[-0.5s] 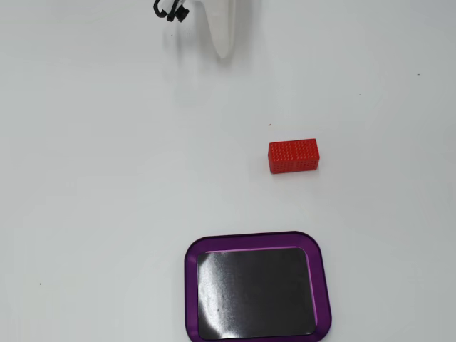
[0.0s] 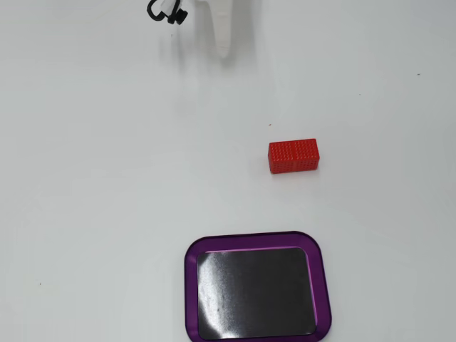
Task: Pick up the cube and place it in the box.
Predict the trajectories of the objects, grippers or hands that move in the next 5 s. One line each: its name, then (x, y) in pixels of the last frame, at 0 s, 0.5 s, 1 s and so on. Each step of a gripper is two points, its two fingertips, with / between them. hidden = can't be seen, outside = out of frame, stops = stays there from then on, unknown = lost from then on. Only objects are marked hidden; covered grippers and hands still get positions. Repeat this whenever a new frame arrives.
red studded block: (294, 156) (294, 156) (294, 156) (294, 156) (294, 158) (298, 143) (276, 127) (228, 175) (217, 230) (228, 246) (255, 279)
white robot gripper: (223, 56)/(225, 53) (254, 92)/(253, 84) (285, 128)/(281, 116) (294, 162)/(289, 138) (295, 180)/(291, 153) (296, 165)/(293, 144) (276, 146)/(272, 132) (229, 193)/(226, 176) (217, 248)/(216, 227) (217, 245)/(216, 228) (217, 231)/(216, 223)

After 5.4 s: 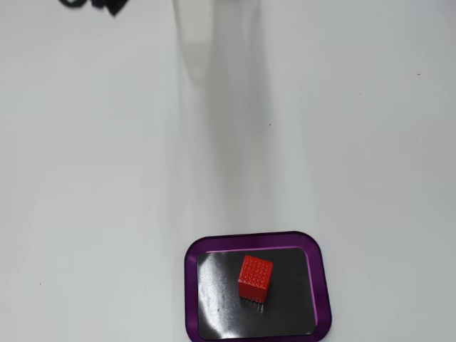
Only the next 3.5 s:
white robot gripper: (197, 83)/(199, 85) outside (212, 62)/(217, 58) (216, 66)/(220, 59) (219, 56)/(222, 53) stops

